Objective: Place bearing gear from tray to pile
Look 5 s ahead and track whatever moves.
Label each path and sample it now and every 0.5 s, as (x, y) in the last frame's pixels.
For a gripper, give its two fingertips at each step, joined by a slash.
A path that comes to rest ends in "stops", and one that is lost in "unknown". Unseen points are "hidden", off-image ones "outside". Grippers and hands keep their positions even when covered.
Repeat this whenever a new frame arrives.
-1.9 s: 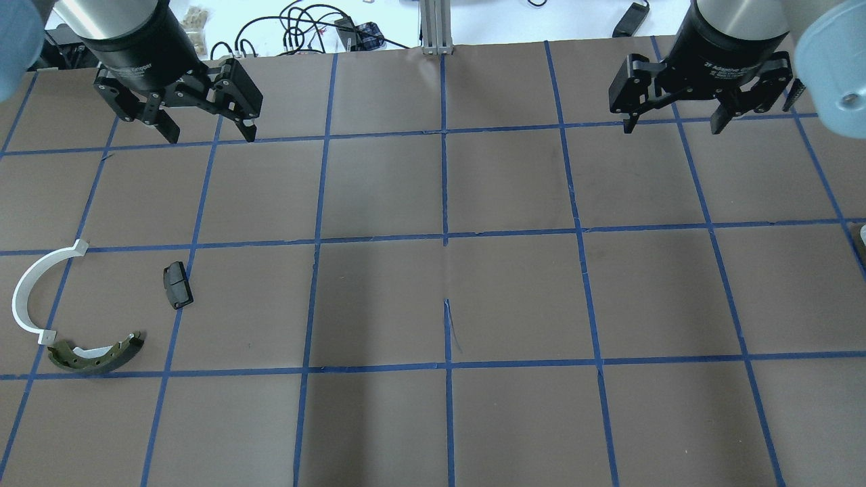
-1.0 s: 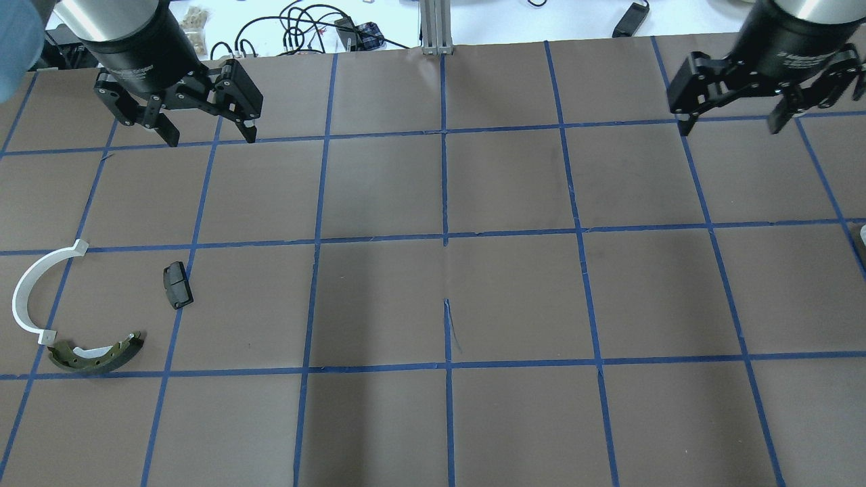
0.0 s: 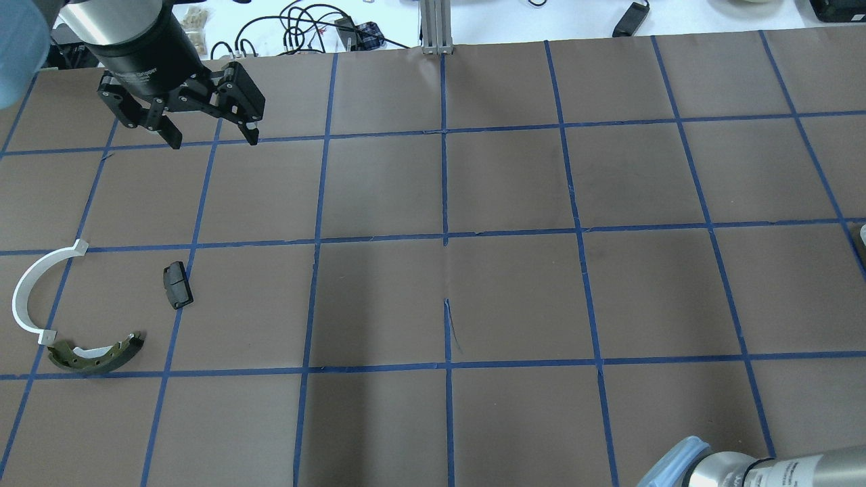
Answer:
small black bearing gear: hidden hidden hidden hidden hidden hidden hidden hidden hidden (728, 224) (559, 226)
robot's right gripper: outside outside outside outside outside outside outside outside outside (722, 222)/(736, 222) (550, 221)/(562, 224)

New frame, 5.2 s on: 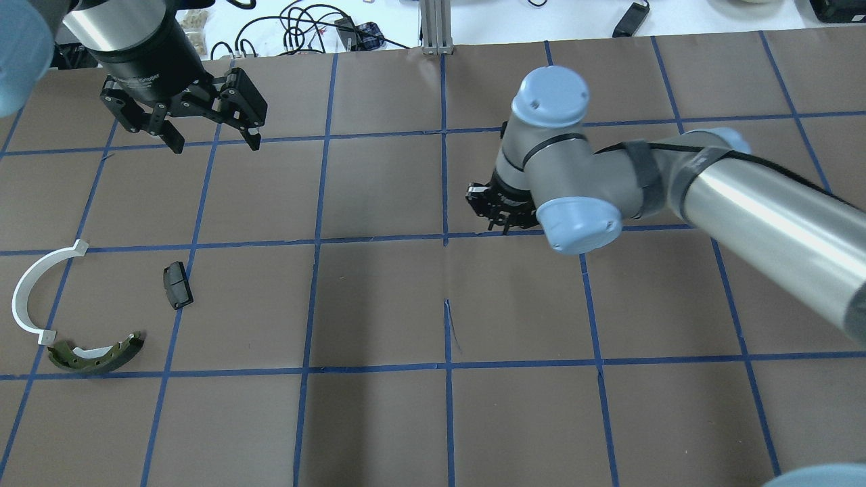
small black bearing gear: (498, 227) (471, 236) (443, 245) (438, 246) (438, 246) (438, 246) (438, 246) (438, 246) (438, 246) (364, 237) (274, 226)
robot's left gripper: (185, 148)/(256, 145) (184, 148)/(255, 144) (185, 149)/(255, 145) (275, 157)/(336, 151) (371, 200)/(423, 195) (403, 229)/(451, 224) (415, 245)/(461, 242) (422, 240)/(460, 238) (433, 244)/(448, 243) (406, 229)/(418, 228) (289, 207)/(302, 207)
robot's right gripper: (498, 225)/(509, 228) (435, 245)/(447, 249) (490, 214)/(538, 221) (660, 191)/(721, 188) (842, 224)/outside outside outside outside outside outside outside

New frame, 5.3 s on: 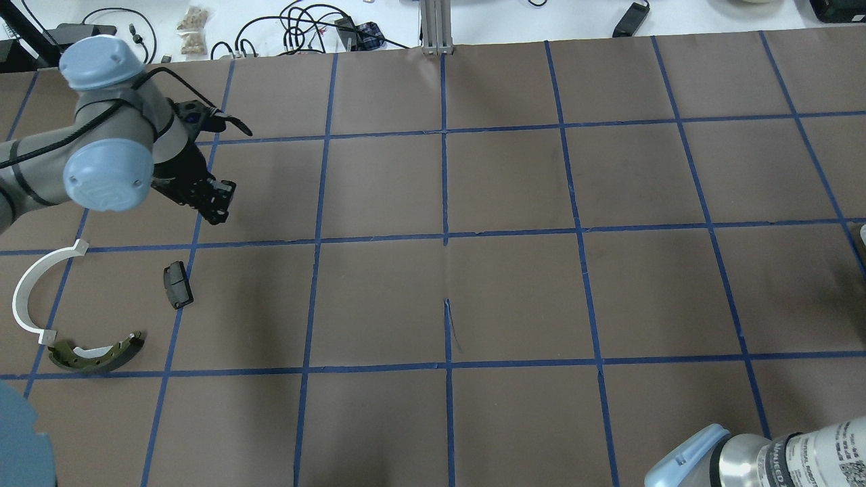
small black bearing gear: (216, 219) (156, 257) (145, 272) (145, 279) (147, 284) stops
small black bearing gear: hidden hidden hidden hidden hidden (529, 230) (502, 231) (468, 232) (435, 234) stops
robot's left gripper: (214, 216)/(226, 218) (151, 255)/(163, 256) (139, 274)/(151, 275) (124, 275)/(145, 276) (100, 232)/(148, 239) (77, 199)/(132, 205) (118, 188)/(176, 193) (155, 187)/(209, 190) (239, 186)/(293, 184) (338, 210)/(390, 206) (384, 230)/(432, 225)
robot's right gripper: outside outside outside outside (731, 239)/(737, 229) (557, 231)/(569, 226) (439, 225)/(451, 221) (427, 220)/(463, 211) (500, 168)/(556, 156) (570, 141)/(641, 131) (603, 143)/(685, 134)

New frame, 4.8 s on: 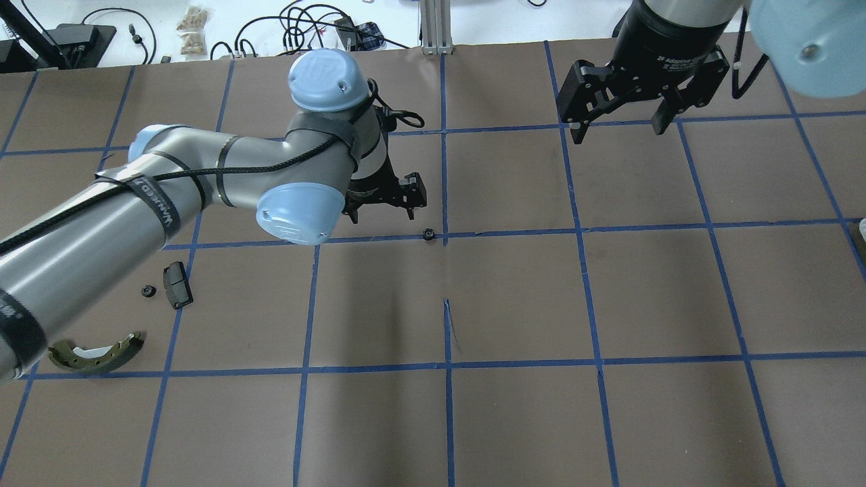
small black bearing gear: (429, 234) (429, 234) (429, 234) (429, 234) (395, 222) (291, 202) (156, 234) (115, 274) (120, 283) (131, 281) (135, 285)
robot's left gripper: (369, 224)/(419, 220) (397, 234)/(441, 230) (406, 239)/(443, 236) (417, 235)/(436, 234) (411, 224)/(423, 224) (286, 195)/(299, 196) (151, 227)/(164, 230) (98, 282)/(110, 284) (119, 280)/(130, 282) (129, 280)/(140, 283) (129, 282)/(140, 284)
robot's right gripper: (587, 138)/(664, 130) (609, 142)/(691, 133) (602, 125)/(685, 120) stops

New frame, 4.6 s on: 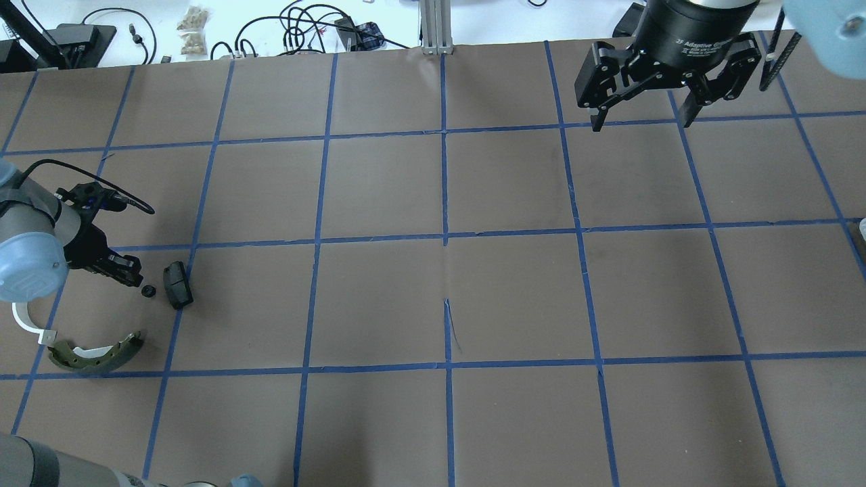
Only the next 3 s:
robot's left gripper: (128, 280)/(139, 282) (128, 281)/(140, 284) (97, 243)/(128, 248) (150, 180)/(191, 186) (194, 173)/(250, 177) (180, 173)/(252, 174) (183, 177)/(255, 176)

